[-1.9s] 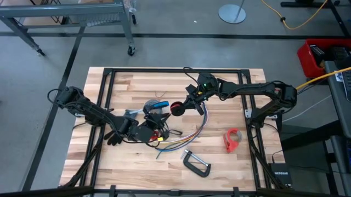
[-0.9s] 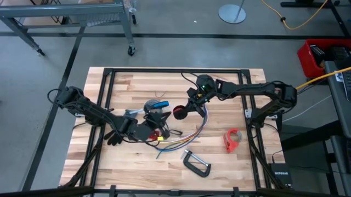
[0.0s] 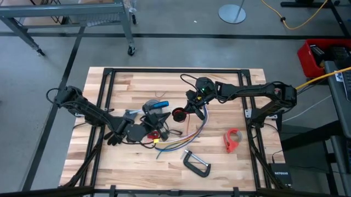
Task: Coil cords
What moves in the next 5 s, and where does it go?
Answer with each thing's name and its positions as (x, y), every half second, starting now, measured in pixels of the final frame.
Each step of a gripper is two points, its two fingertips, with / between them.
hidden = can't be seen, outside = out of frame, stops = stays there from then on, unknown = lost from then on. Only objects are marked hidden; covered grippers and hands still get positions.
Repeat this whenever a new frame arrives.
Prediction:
black spool of red wire: (179, 115) (176, 111) (174, 105) (174, 106) (173, 105) (172, 103) (171, 101) (173, 102) (174, 104) (174, 107) (176, 109)
robot's left gripper: (170, 113)/(170, 113) (172, 126)/(173, 128) (171, 124)/(174, 128) (173, 125)/(176, 130) (174, 121)/(178, 125) (175, 119)/(178, 123) (176, 121)/(176, 122) (168, 128)/(168, 128) (156, 135)/(156, 135) (148, 138)/(148, 138) (146, 131)/(146, 131)
robot's right gripper: (181, 114)/(181, 114) (178, 110)/(178, 110) (174, 104)/(174, 104) (174, 104)/(174, 104) (173, 103)/(173, 103) (171, 101)/(171, 101) (172, 101)/(172, 100) (173, 98)/(173, 98) (175, 103)/(175, 103) (176, 105)/(176, 105) (178, 109)/(178, 109)

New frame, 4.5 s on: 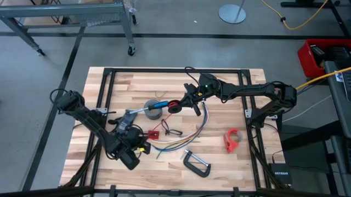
black spool of red wire: (174, 107) (176, 109) (177, 110) (179, 112) (178, 112) (174, 104) (174, 95) (173, 87) (170, 87) (171, 90) (173, 98)
robot's left gripper: (148, 138)/(148, 138) (146, 131)/(146, 131) (149, 120)/(149, 120) (147, 114)/(147, 114) (155, 102)/(155, 102) (169, 93)/(169, 93) (177, 94)/(177, 94) (177, 100)/(177, 100) (176, 102)/(176, 102) (170, 108)/(170, 108) (163, 111)/(163, 111)
robot's right gripper: (176, 105)/(176, 105) (178, 109)/(178, 109) (180, 114)/(180, 114) (182, 111)/(182, 111) (182, 110)/(182, 110) (178, 103)/(178, 103) (178, 93)/(178, 93) (176, 87)/(176, 87) (172, 86)/(172, 86) (173, 90)/(173, 90) (175, 97)/(175, 97)

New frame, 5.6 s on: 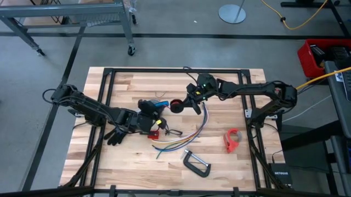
black spool of red wire: (177, 106) (178, 114) (178, 115) (178, 115) (178, 115) (177, 115) (177, 114) (177, 113) (175, 111) (170, 107) (167, 105)
robot's left gripper: (164, 105)/(164, 105) (170, 110)/(170, 110) (171, 112)/(171, 112) (171, 112)/(171, 112) (169, 114)/(169, 114) (170, 113)/(170, 113) (170, 112)/(170, 113) (173, 111)/(173, 112) (172, 109)/(172, 109) (165, 103)/(165, 103) (162, 102)/(162, 102)
robot's right gripper: (179, 107)/(179, 107) (180, 115)/(180, 115) (180, 115)/(179, 115) (180, 115)/(180, 115) (179, 114)/(179, 114) (178, 114)/(178, 114) (178, 113)/(178, 113) (178, 113)/(178, 113) (178, 114)/(178, 113) (176, 111)/(175, 108) (172, 104)/(171, 102)

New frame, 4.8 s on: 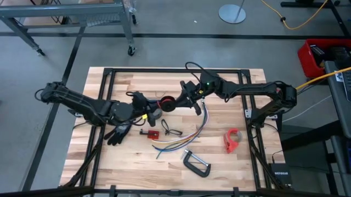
black spool of red wire: (167, 104) (167, 107) (165, 105) (148, 92) (135, 91) (142, 108) (157, 117) (170, 117) (182, 118) stops
robot's left gripper: (162, 100)/(162, 100) (162, 103)/(162, 103) (159, 101)/(159, 101) (144, 88)/(144, 88) (127, 83)/(127, 83) (135, 106)/(135, 106) (157, 118)/(157, 118) (180, 119)/(180, 119) (182, 120)/(182, 120) (178, 119)/(178, 119) (176, 117)/(176, 117)
robot's right gripper: (174, 107)/(173, 105) (172, 102)/(171, 100) (180, 98)/(178, 96) (188, 95)/(186, 94) (207, 89)/(204, 87) (228, 86)/(227, 84) (231, 92)/(230, 90) (222, 94)/(222, 92) stops

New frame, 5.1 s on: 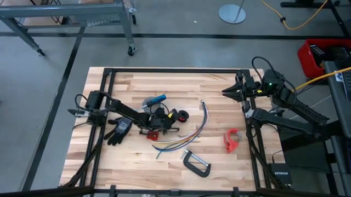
black spool of red wire: (183, 116) (184, 115) (183, 114) (181, 116) (180, 118) (180, 120) stops
black-framed glasses: (168, 127) (170, 129) (170, 132) (170, 136) (169, 139) (167, 141) stops
robot's left gripper: (177, 118)/(177, 118) (181, 120)/(182, 119) (181, 124)/(183, 122) (182, 130)/(183, 129) (182, 131)/(183, 130) (181, 134)/(183, 133) (178, 141)/(182, 139) (190, 130)/(191, 129) (193, 113)/(193, 113) (180, 101)/(180, 101) (150, 101)/(150, 101)
robot's right gripper: (222, 94)/(221, 92) (222, 95)/(221, 92) (222, 96)/(221, 93) (222, 97)/(221, 94) (222, 97)/(221, 95) (222, 97)/(221, 95) (222, 97)/(221, 95) (222, 97)/(222, 94) (229, 94)/(228, 91) (245, 99)/(245, 96) (242, 102)/(242, 99)

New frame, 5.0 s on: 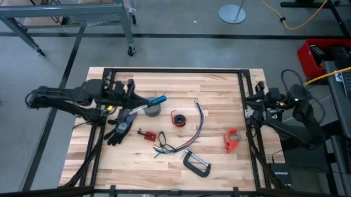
robot's left gripper: (150, 101)/(150, 101) (140, 108)/(140, 108) (135, 107)/(135, 107) (135, 113)/(135, 113) (135, 118)/(135, 118) (135, 122)/(135, 123) (136, 123)/(136, 123) (136, 123)/(136, 123) (137, 119)/(137, 119) (138, 120)/(138, 120) (138, 122)/(138, 122)
robot's right gripper: (242, 102)/(242, 99) (229, 102)/(228, 100) (227, 103)/(226, 101) (226, 103)/(226, 101) (227, 104)/(226, 101) (227, 108)/(226, 105) (221, 103)/(220, 101) (218, 102)/(217, 101) (216, 108)/(216, 106) stops

